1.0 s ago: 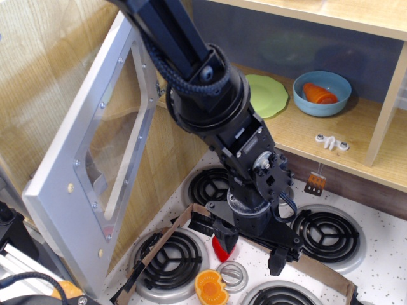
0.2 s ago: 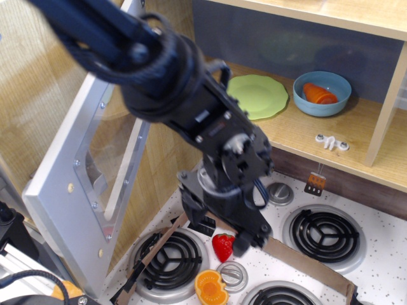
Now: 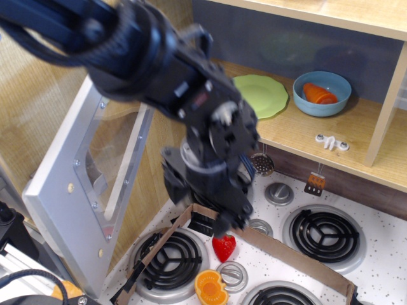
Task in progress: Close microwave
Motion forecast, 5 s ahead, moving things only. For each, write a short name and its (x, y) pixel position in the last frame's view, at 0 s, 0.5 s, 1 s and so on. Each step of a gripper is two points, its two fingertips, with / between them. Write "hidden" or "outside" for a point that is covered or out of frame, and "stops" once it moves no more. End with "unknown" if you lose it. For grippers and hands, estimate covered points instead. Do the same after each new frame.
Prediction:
gray microwave door: (97, 156) (97, 156) (97, 156) (97, 156) (97, 156) (109, 156) (130, 159) (166, 158) (202, 157) (241, 133) (262, 108)
black robot gripper: (177, 201)/(219, 236) (150, 140)/(184, 183) (116, 85)/(144, 134) (80, 53)/(100, 106) (45, 38)/(58, 90) (43, 66)/(59, 115) (48, 100)/(69, 144) (98, 102)/(117, 142) (148, 104)/(166, 139) (192, 103)/(211, 136) (219, 105)/(238, 142)

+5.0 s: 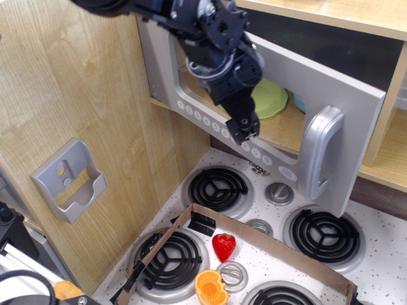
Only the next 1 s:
gray microwave door: (262, 108) (268, 96) (270, 85)
black robot gripper: (219, 105)/(238, 142) (231, 93)/(249, 130) (245, 83)/(262, 122)

